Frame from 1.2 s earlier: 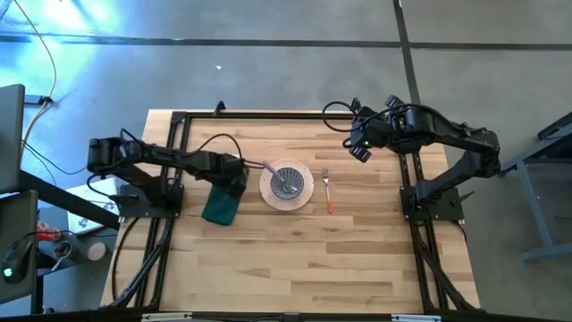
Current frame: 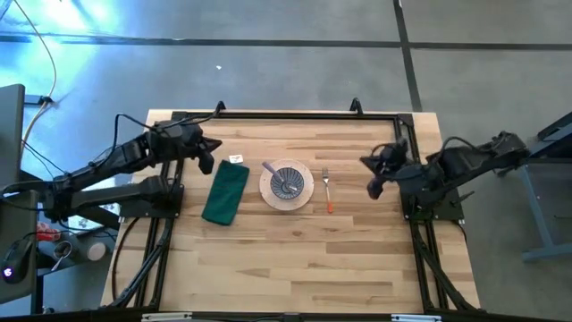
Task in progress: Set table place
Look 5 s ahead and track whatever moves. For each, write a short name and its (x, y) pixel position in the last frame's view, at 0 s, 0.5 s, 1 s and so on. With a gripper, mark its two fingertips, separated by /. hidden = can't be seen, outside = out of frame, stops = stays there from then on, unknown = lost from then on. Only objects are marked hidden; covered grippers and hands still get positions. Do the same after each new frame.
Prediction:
robot's left gripper: (221, 143)/(221, 143) (232, 154)/(232, 154) (222, 168)/(222, 168) (212, 176)/(212, 176) (203, 179)/(203, 179) (219, 173)/(219, 173) (222, 180)/(222, 180) stops
robot's right gripper: (361, 158)/(361, 158) (362, 162)/(362, 162) (373, 154)/(373, 154) (367, 167)/(367, 167) (365, 167)/(365, 167) (366, 164)/(366, 164) (363, 169)/(363, 169) (358, 180)/(358, 180) (357, 188)/(357, 188) stops

